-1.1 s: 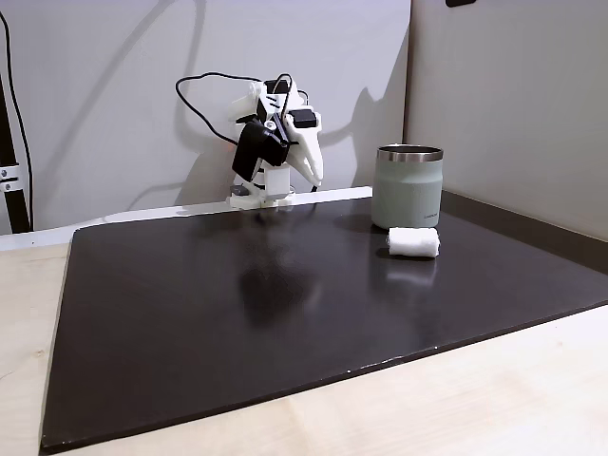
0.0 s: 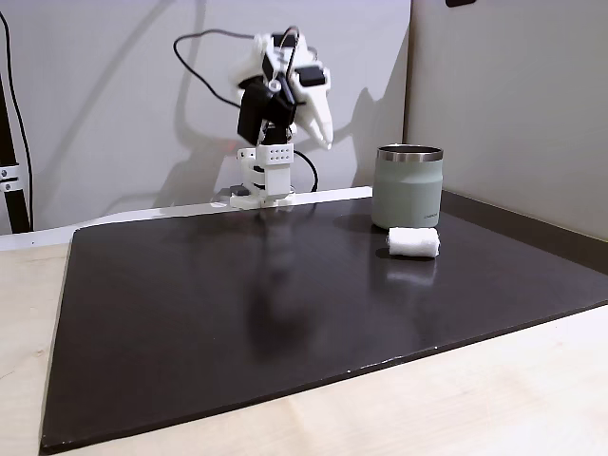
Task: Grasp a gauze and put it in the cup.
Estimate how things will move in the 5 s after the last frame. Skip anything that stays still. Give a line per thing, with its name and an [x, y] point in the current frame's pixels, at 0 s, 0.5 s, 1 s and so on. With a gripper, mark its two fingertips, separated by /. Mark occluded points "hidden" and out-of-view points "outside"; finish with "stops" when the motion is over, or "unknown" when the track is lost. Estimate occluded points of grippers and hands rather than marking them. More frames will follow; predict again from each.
white gauze roll: [413, 242] [413, 242] [413, 242] [413, 242] [413, 242] [414, 240] [414, 237] [410, 205] [418, 128] [416, 112] hidden
white robot gripper: [330, 144]/[327, 148] [343, 130]/[346, 141] [368, 167]/[374, 170] [407, 203]/[403, 198] [423, 226]/[414, 221] [424, 240]/[416, 234] [414, 247]/[412, 240] [407, 218]/[407, 211] [419, 142]/[412, 138] [423, 124]/[409, 121] [430, 126]/[406, 128]

